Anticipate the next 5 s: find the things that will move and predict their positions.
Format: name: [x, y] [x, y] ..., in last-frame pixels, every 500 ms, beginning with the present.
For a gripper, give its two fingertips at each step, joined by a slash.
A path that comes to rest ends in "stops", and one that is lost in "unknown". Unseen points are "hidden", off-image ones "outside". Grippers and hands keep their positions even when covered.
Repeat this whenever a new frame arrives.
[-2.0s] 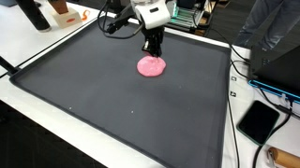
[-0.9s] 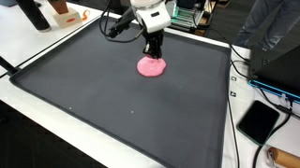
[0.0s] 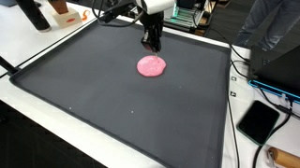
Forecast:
thin wooden stick: [156, 56] [153, 44] [155, 32] [162, 27] [164, 25] [164, 23] [154, 24] [139, 32] [136, 41] [137, 47] [136, 50]
gripper: [154, 53]/[156, 50] [151, 39]/[153, 37] [151, 26]/[154, 24] [156, 20]/[160, 19] [161, 15]/[165, 14] [160, 16]/[164, 15] [146, 16]/[150, 15] [130, 29]/[133, 26] [128, 40]/[130, 37] [129, 46]/[131, 43] [128, 49]/[130, 47]

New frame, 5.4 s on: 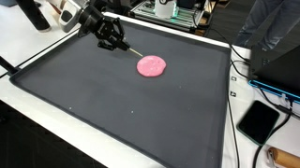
thin wooden stick: [135, 52] [138, 52] [140, 53] [145, 53] [148, 53] [150, 54] [152, 55] [154, 56] [156, 56] [161, 55] [163, 57]
gripper: [127, 50]/[129, 48] [128, 51]/[130, 49] [132, 52]/[134, 50] [137, 51]/[140, 50] [139, 51]/[143, 49] [143, 51]/[146, 49] [141, 51]/[145, 49] [143, 51]/[147, 50] [158, 51]/[161, 51] [163, 52]/[166, 52] [165, 55]/[168, 56]

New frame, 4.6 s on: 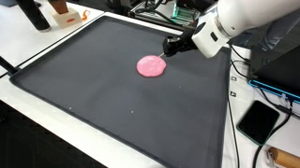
thin wooden stick: [162, 55] [163, 57] [164, 58] [164, 58] [162, 58] [160, 59] [157, 57] [157, 53] [156, 46] [155, 38] [155, 30]
gripper: [163, 53]/[166, 53] [165, 56]/[168, 56] [166, 57]/[168, 58] [165, 57]/[167, 58] [162, 57]/[165, 57] [159, 56]/[162, 57] [157, 54]/[160, 54] [157, 48]/[160, 48] [155, 42]/[159, 42] [153, 28]/[157, 29] [152, 15]/[156, 16]

